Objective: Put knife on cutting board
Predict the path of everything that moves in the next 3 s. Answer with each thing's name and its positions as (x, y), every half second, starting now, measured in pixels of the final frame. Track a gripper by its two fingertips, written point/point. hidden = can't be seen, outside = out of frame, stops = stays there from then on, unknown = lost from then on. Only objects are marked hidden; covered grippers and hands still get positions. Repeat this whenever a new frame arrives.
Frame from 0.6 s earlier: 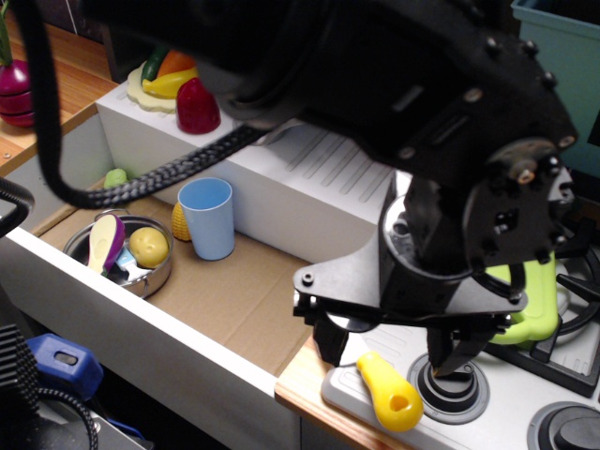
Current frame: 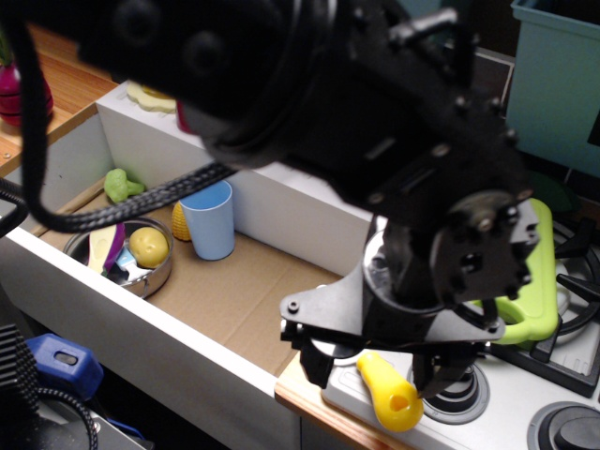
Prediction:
toy knife with yellow handle and white blade: (367, 362) (367, 361) (367, 360) (367, 359) (367, 358) (352, 323) (398, 254)
black robot gripper: (319, 386)/(424, 397) (322, 390)/(423, 398) (325, 393)/(423, 400) (331, 397)/(420, 402) (348, 401)/(406, 404) (332, 369)/(390, 372) (377, 298)/(440, 303)

